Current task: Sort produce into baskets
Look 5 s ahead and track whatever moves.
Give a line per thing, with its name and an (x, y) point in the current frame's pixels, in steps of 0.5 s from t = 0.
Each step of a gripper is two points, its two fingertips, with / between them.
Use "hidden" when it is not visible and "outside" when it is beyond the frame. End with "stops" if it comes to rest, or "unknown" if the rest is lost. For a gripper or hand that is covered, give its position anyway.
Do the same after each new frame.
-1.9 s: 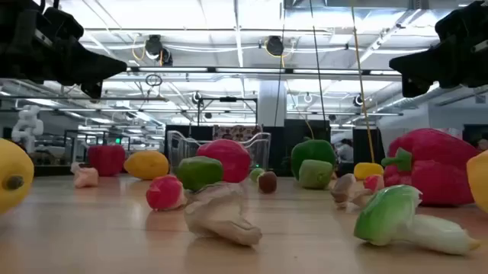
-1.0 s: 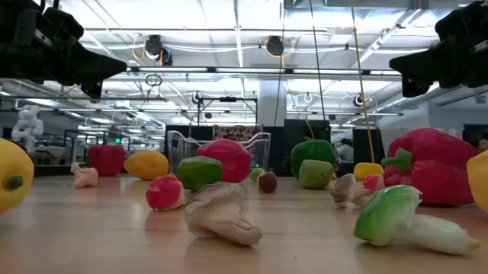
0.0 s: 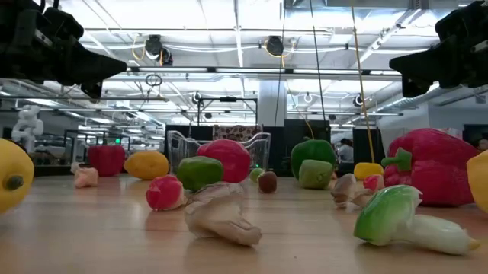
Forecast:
robot's left gripper: (124, 68)/(124, 68) (124, 68)/(124, 68) (124, 68)/(124, 68) (124, 68)/(124, 68) (125, 67)/(125, 67) (125, 67)/(125, 67) (125, 67)/(125, 67) (128, 43)/(128, 43) outside (152, 31)/(152, 31) (151, 36)/(151, 36)
robot's right gripper: (390, 62)/(390, 62) (390, 63)/(390, 63) (389, 63)/(389, 63) (389, 63)/(389, 63) outside outside outside (327, 66)/(327, 66) (323, 69)/(323, 69) (315, 52)/(315, 52) (325, 43)/(326, 45)

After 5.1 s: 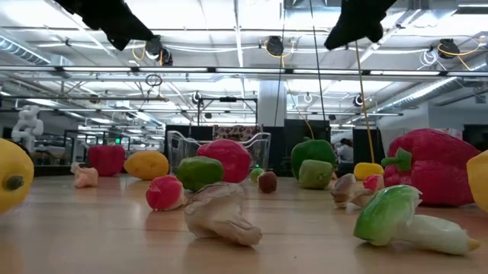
robot's left gripper: (153, 36)/(153, 36) (156, 36)/(156, 36) (156, 37)/(156, 37) (153, 40)/(153, 40) (151, 44)/(150, 44) (152, 43)/(151, 43) (160, 30)/(159, 30) (163, 23)/(163, 23) (161, 27)/(161, 27) stops
robot's right gripper: (323, 52)/(325, 54) (339, 102)/(343, 103) (361, 128)/(367, 126) (356, 142)/(358, 137) (361, 158)/(370, 152) (366, 164)/(378, 156) (362, 162)/(376, 150) (358, 169)/(368, 155) (363, 165)/(371, 148) (363, 166)/(374, 149) (360, 170)/(371, 154)

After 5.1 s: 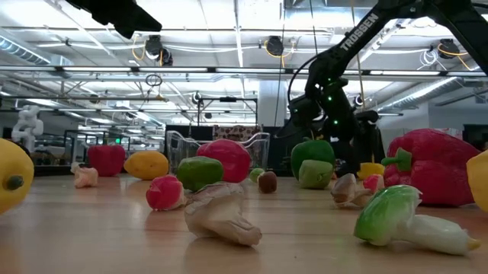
yellow corn piece: (370, 172) (371, 172) (370, 172) (369, 171) (366, 170) (367, 172) (367, 172) (367, 172) (367, 172) (368, 172) (368, 147)
robot's right gripper: (361, 170)/(373, 155) (360, 175)/(374, 162) (360, 173)/(373, 160) (359, 176)/(374, 164) (363, 163)/(375, 152) (358, 156)/(368, 143) (359, 167)/(366, 154) (364, 169)/(363, 158) (371, 176)/(363, 165) (373, 176)/(365, 168) (375, 172)/(370, 167)

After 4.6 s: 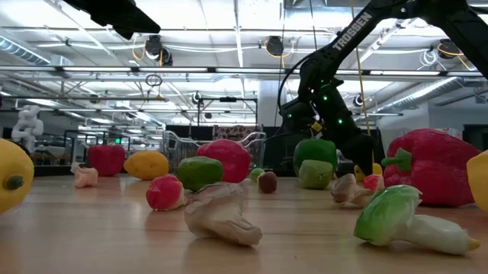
yellow corn piece: (368, 172) (368, 141) (368, 110) (359, 66) (338, 58) (378, 40) (457, 21) hidden hidden hidden hidden
robot's left gripper: (159, 29)/(159, 29) (159, 29)/(159, 29) (159, 29)/(159, 29) (159, 29)/(159, 29) (156, 34)/(156, 34) (153, 30)/(153, 30) (159, 44)/(159, 44) (165, 58)/(165, 57) (169, 52)/(169, 52) (169, 51)/(169, 51) (167, 67)/(167, 65)
robot's right gripper: (372, 175)/(365, 168) (374, 167)/(369, 162) (362, 111)/(364, 109) (344, 59)/(354, 63) (315, 39)/(325, 45) (354, 16)/(357, 37) outside outside outside outside outside

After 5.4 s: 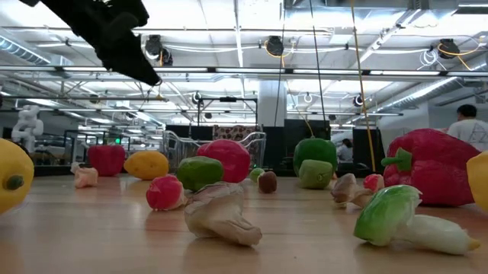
robot's left gripper: (154, 82)/(157, 80) (128, 86)/(135, 86) (107, 102)/(115, 104) (90, 119)/(100, 122) (95, 123)/(106, 125) (102, 129)/(113, 131) (103, 132)/(114, 134) (103, 133)/(114, 136) (102, 139)/(113, 142) (105, 139)/(110, 140) (104, 139)/(109, 141)
robot's right gripper: (317, 18)/(331, 16) (295, 81)/(305, 73) (272, 63)/(282, 59) (271, 64)/(281, 60) (271, 64)/(281, 61) (272, 65)/(282, 61) stops

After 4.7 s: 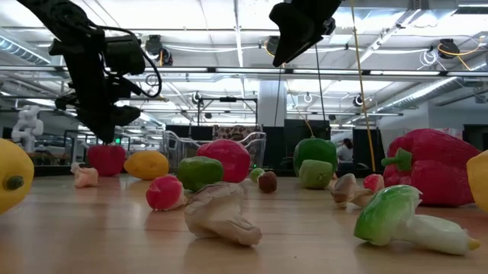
small red bell pepper: (106, 160) (106, 160) (105, 159) (104, 157) (115, 132) (147, 97) (179, 99) (192, 129) (190, 149) (188, 155) (188, 156)
robot's left gripper: (105, 139)/(109, 140) (104, 142)/(108, 143) (109, 142)/(111, 143) (110, 140)/(111, 140) (120, 115)/(121, 115) (147, 77)/(147, 76) (181, 84)/(182, 84) (192, 117)/(193, 117) (191, 136)/(192, 136) (190, 140)/(192, 140) (189, 142)/(190, 142)
robot's right gripper: (275, 65)/(284, 62) (275, 65)/(284, 61) (276, 66)/(285, 62) (276, 65)/(285, 61) (277, 65)/(286, 62) (277, 65)/(286, 62) (274, 63)/(282, 59) (277, 66)/(286, 61) (284, 68)/(292, 64) stops

